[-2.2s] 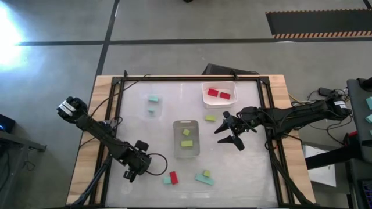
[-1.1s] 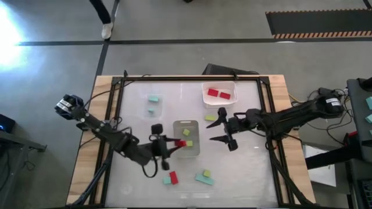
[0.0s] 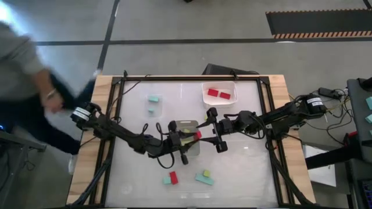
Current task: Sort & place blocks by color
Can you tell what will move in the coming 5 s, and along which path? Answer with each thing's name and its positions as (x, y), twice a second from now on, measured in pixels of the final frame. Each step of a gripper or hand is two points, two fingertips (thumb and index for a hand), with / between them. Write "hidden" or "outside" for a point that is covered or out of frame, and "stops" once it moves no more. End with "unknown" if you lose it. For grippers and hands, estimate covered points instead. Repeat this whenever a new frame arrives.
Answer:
red block: (198, 135) (199, 134) (199, 134) hidden hidden hidden (213, 98) stops
passerby's hand: (61, 105)/(58, 112) (42, 182)/(41, 192) outside outside outside outside outside outside outside outside outside
robot's right gripper: (199, 138)/(197, 127) (198, 137)/(197, 129) (198, 135)/(197, 131) (199, 130)/(198, 126) (211, 94)/(212, 91) (212, 95)/(213, 92) (211, 93)/(214, 88) (209, 101)/(211, 96) (208, 120)/(209, 116) (214, 126)/(214, 123) (216, 126)/(217, 121)

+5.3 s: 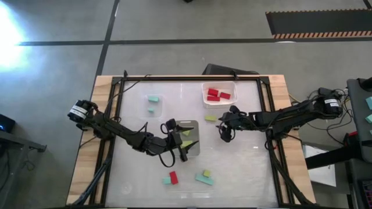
lime green rectangular block: (210, 118) (210, 118) (210, 118) (209, 118) (208, 122) (208, 122) (208, 123) (207, 123) (201, 122) (194, 129) (188, 136)
robot's left gripper: (194, 128)/(198, 140) (194, 128)/(198, 140) (194, 128)/(198, 140) (194, 128)/(198, 140) (194, 128)/(198, 140) (194, 128)/(198, 140) (194, 128)/(198, 139) (182, 123)/(185, 135) (170, 117)/(173, 129) stops
robot's right gripper: (215, 126)/(217, 120) (214, 124)/(217, 117) (209, 123)/(212, 116) (207, 123)/(210, 117) (207, 126)/(209, 120) (208, 126)/(210, 119) (208, 127)/(209, 123) (208, 125)/(209, 122) (204, 124)/(205, 120) (192, 131)/(193, 126) (186, 139)/(187, 135)

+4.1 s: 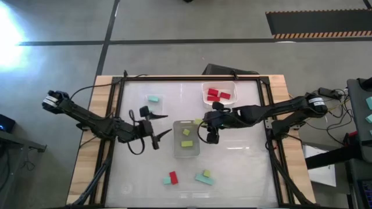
lime green rectangular block: (199, 122) (192, 130) (188, 137) (186, 140) stops
robot's left gripper: (168, 117)/(172, 128) (168, 117)/(172, 128) (168, 117)/(172, 128) (168, 117)/(172, 129) (168, 117)/(172, 129) (169, 118)/(173, 130) (176, 126)/(179, 138) (176, 154)/(178, 166) (165, 175)/(167, 186) stops
robot's right gripper: (202, 125)/(203, 121) (191, 132)/(192, 128) (187, 140)/(187, 136) (188, 144)/(188, 140) (188, 145)/(188, 138) (194, 148)/(194, 141) (202, 147)/(201, 140) (207, 145)/(206, 138) stops

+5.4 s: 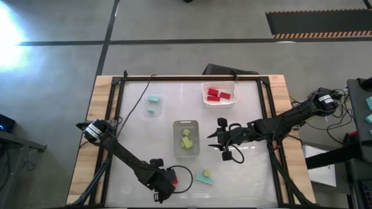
robot's left gripper: (163, 179)/(163, 184) (154, 156)/(154, 161) (153, 120)/(152, 124) (153, 100)/(153, 104) (154, 102)/(153, 106) (154, 101)/(153, 107) (155, 100)/(154, 106) (158, 95)/(158, 102) (179, 111)/(181, 119) (184, 126)/(186, 134) (184, 127)/(186, 135)
robot's right gripper: (208, 145)/(207, 139) (208, 145)/(208, 139) (208, 145)/(208, 139) (208, 144)/(208, 138) (208, 143)/(208, 137) (208, 143)/(208, 137) (208, 143)/(208, 137) (209, 143)/(209, 137) (212, 152)/(211, 146) (215, 164)/(215, 159) (213, 170)/(212, 164)

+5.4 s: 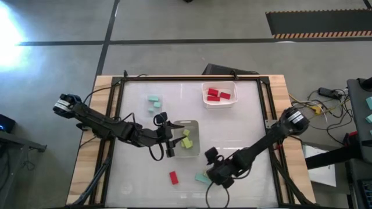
lime green cube: (207, 173) hidden hidden hidden hidden hidden hidden hidden (186, 132) stops
robot's left gripper: (184, 127)/(186, 135) (184, 127)/(186, 135) (184, 127)/(186, 135) (184, 127)/(186, 135) (180, 119)/(183, 128) (173, 114)/(176, 123) stops
robot's right gripper: (212, 174)/(207, 166) (210, 177)/(204, 171) (208, 176)/(205, 172) (209, 173)/(206, 169) (203, 156)/(202, 151) (191, 143)/(190, 138) (187, 134)/(187, 130) (187, 133)/(188, 128) (187, 134)/(188, 128) (193, 154)/(195, 148) (199, 177)/(201, 173)

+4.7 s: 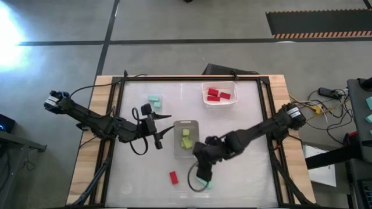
long teal block: (204, 181) hidden hidden hidden hidden hidden (212, 167) (210, 163) (206, 158) (204, 155) (202, 152)
robot's left gripper: (172, 116)/(175, 125) (172, 115)/(175, 124) (172, 115)/(175, 124) (172, 115)/(175, 124) (172, 115)/(175, 124) (172, 115)/(175, 124) (171, 114)/(174, 123) (171, 112)/(174, 121) (172, 117)/(175, 126) (185, 135)/(186, 145) (193, 144)/(194, 154)
robot's right gripper: (197, 165)/(199, 160) (205, 180)/(206, 176) (210, 184)/(212, 181) (204, 186)/(208, 178) (202, 184)/(205, 178) (210, 183)/(211, 179) (215, 174)/(216, 169) (213, 163)/(214, 158) (205, 161)/(205, 156) (200, 156)/(200, 151) (199, 154)/(199, 149)

